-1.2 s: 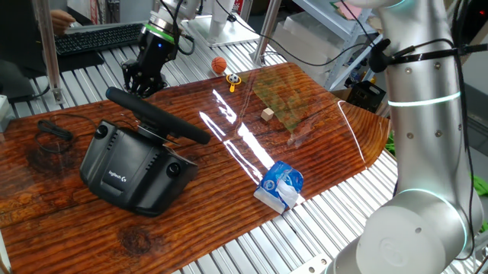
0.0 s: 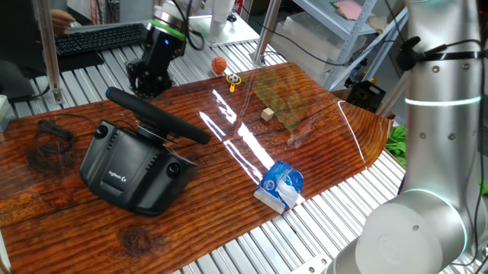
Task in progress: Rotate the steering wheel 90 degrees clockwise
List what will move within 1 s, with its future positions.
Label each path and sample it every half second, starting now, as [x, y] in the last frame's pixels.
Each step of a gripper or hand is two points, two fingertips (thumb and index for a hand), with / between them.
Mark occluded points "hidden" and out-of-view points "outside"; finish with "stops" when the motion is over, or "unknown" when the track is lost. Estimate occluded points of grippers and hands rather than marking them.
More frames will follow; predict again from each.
human hand: [71, 24]/[76, 20] [72, 24]/[78, 20] [96, 22]/[109, 19]
gripper: [135, 111]/[135, 111] [137, 105]/[137, 105] [143, 97]/[143, 97]

